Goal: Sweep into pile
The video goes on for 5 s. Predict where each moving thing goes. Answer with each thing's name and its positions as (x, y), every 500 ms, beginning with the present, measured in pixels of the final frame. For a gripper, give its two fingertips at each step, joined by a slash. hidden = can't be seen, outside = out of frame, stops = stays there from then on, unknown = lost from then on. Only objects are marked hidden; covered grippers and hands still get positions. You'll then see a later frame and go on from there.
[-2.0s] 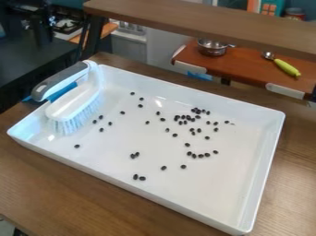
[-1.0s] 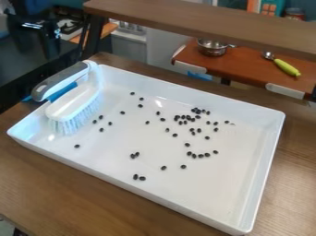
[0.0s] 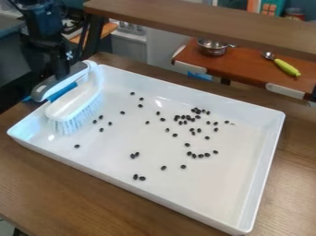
white scrub brush with gray handle: (70, 98) (70, 98) (70, 98) (71, 96) (78, 98) (118, 112) (163, 129) (187, 128) (195, 114) (157, 88) (93, 77)
black beans: (172, 132) (172, 132) (172, 132) (172, 132) (172, 132) (176, 134) (184, 136) (197, 141) (211, 147) (216, 149) (216, 149)
black robot gripper: (36, 70)/(62, 79) (42, 82)/(70, 90) (54, 89)/(72, 97) (60, 90)/(74, 97) (68, 92)/(81, 99) (103, 105)/(121, 111) (148, 121)/(169, 126) (172, 120)/(194, 125) (178, 106)/(201, 109) (139, 83)/(159, 84) (75, 72)/(92, 75)

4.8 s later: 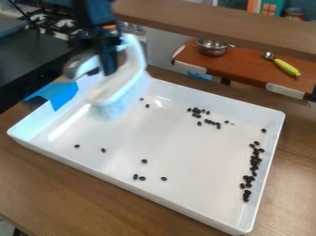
white scrub brush with gray handle: (112, 77) (74, 80) (67, 95) (61, 110) (78, 122) (118, 136) (171, 154) (189, 143) (185, 114) (170, 86) (109, 65)
black beans: (216, 149) (216, 149) (216, 149) (216, 149) (217, 149) (220, 150) (225, 152) (228, 152) stops
black robot gripper: (92, 73)/(110, 74) (57, 74)/(73, 79) (51, 90)/(65, 96) (44, 105)/(58, 112) (62, 117)/(78, 125) (104, 133)/(123, 140) (156, 153)/(180, 159) (174, 141)/(200, 144) (168, 108)/(195, 108) (152, 77)/(178, 76) (94, 56)/(115, 58)

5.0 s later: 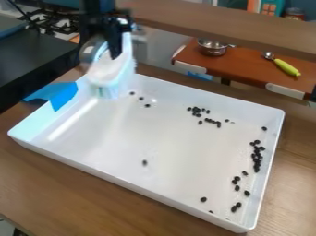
white scrub brush with gray handle: (109, 65) (89, 70) (86, 78) (97, 87) (110, 89) (133, 95) (164, 103) (209, 113) (246, 122) (224, 115) (173, 102)
black beans: (229, 151) (229, 151) (229, 151) (229, 151) (229, 151) (230, 151) (231, 152) (243, 149) (254, 150) stops
black robot gripper: (94, 56)/(115, 58) (78, 63)/(96, 68) (77, 71)/(94, 76) (88, 81)/(106, 86) (99, 83)/(119, 88) (124, 90)/(145, 94) (158, 100)/(180, 103) (203, 109)/(227, 113) (239, 120)/(266, 124) (214, 108)/(239, 111) (161, 94)/(184, 98)

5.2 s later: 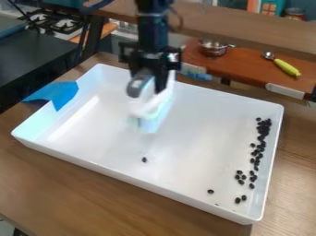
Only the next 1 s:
white scrub brush with gray handle: (150, 96) (133, 118) (154, 134)
black robot gripper: (138, 89)/(159, 93) (121, 113)/(140, 122) (142, 128)/(162, 137)

